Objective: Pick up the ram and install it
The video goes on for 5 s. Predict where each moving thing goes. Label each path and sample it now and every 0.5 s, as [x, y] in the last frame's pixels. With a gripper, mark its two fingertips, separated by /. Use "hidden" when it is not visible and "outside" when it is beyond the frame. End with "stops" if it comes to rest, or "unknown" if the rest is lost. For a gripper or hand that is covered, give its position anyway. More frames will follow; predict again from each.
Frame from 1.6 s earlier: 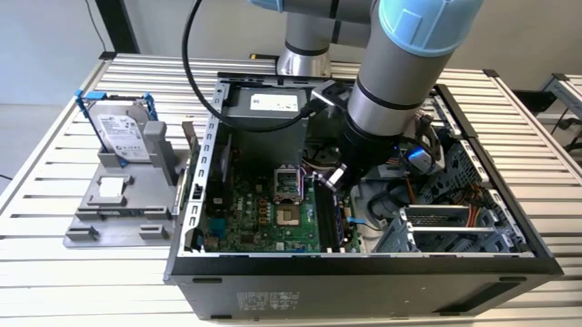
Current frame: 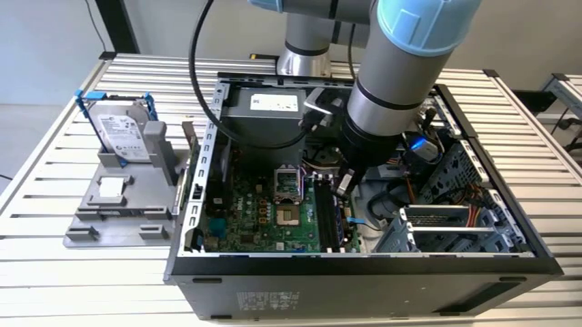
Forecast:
gripper: [342, 196]/[342, 196] [341, 196]/[341, 196] [341, 197]/[341, 197] [341, 197]/[341, 197] [340, 197]/[340, 197] [340, 197]/[340, 197] [339, 198]/[339, 198] [339, 199]/[339, 199] [339, 202]/[339, 202] [338, 205]/[338, 205] [337, 208]/[337, 208]

